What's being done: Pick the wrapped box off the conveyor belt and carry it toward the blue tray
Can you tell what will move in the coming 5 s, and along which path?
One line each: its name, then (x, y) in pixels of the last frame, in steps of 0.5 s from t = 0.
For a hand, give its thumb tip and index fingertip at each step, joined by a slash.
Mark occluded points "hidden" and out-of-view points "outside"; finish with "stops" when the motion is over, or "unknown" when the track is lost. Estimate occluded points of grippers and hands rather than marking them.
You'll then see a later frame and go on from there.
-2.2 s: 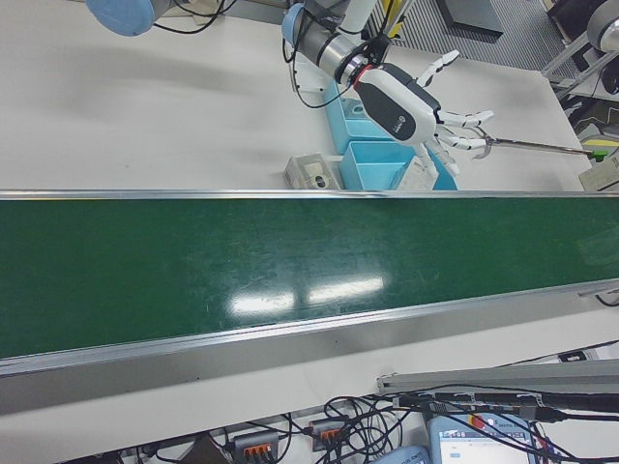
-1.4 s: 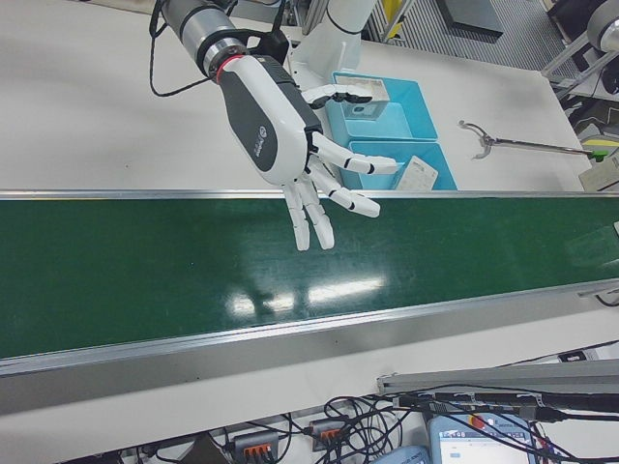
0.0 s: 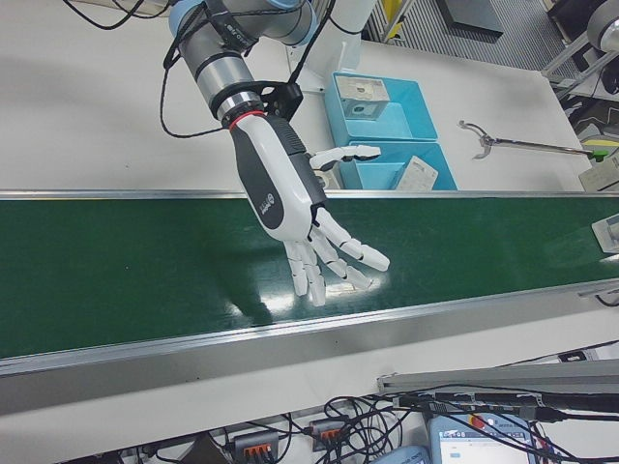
wrapped white box: (611, 232) (609, 231) (606, 231) (602, 230) (595, 229) (588, 229) (580, 228) (573, 229) (563, 229) (553, 230) (542, 230)
white five-fingered robot hand: (380, 152)/(388, 265) (377, 153)/(383, 264) (374, 154)/(379, 263) (376, 158)/(381, 265) (385, 166)/(392, 269) (395, 175)/(404, 273) (401, 178)/(414, 274) (403, 172)/(420, 269) (397, 171)/(413, 266) (390, 175)/(402, 269) (382, 179)/(390, 272)

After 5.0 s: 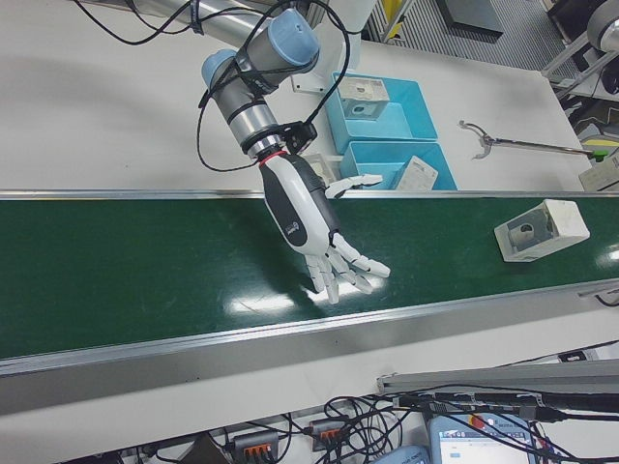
wrapped white box: (542, 230) (530, 231) (518, 231) (506, 232) (495, 232) (481, 233) (468, 234) (453, 234) (438, 235) (423, 236) (408, 236)
white five-fingered robot hand: (382, 179)/(389, 273) (380, 179)/(388, 271) (379, 180)/(388, 269) (377, 181)/(387, 268) (386, 171)/(397, 265) (385, 171)/(397, 265) (383, 170)/(393, 276) (380, 170)/(393, 275) (376, 171)/(394, 269) (377, 172)/(396, 266) (378, 173)/(398, 263)

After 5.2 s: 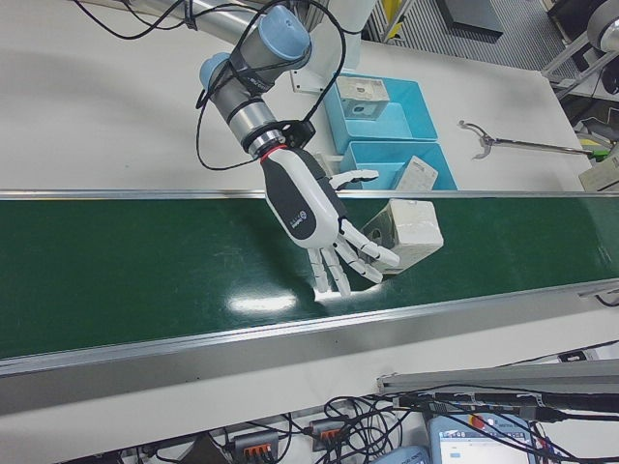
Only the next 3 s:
wrapped white box: (401, 237) (390, 234) (379, 230) (383, 210) (410, 164) (437, 117) (451, 93)
white five-fingered robot hand: (378, 174)/(399, 262) (371, 178)/(393, 255) (364, 182)/(388, 247) (370, 169)/(395, 229) (397, 128)/(420, 192) (425, 86)/(445, 156) (442, 67)/(464, 117)

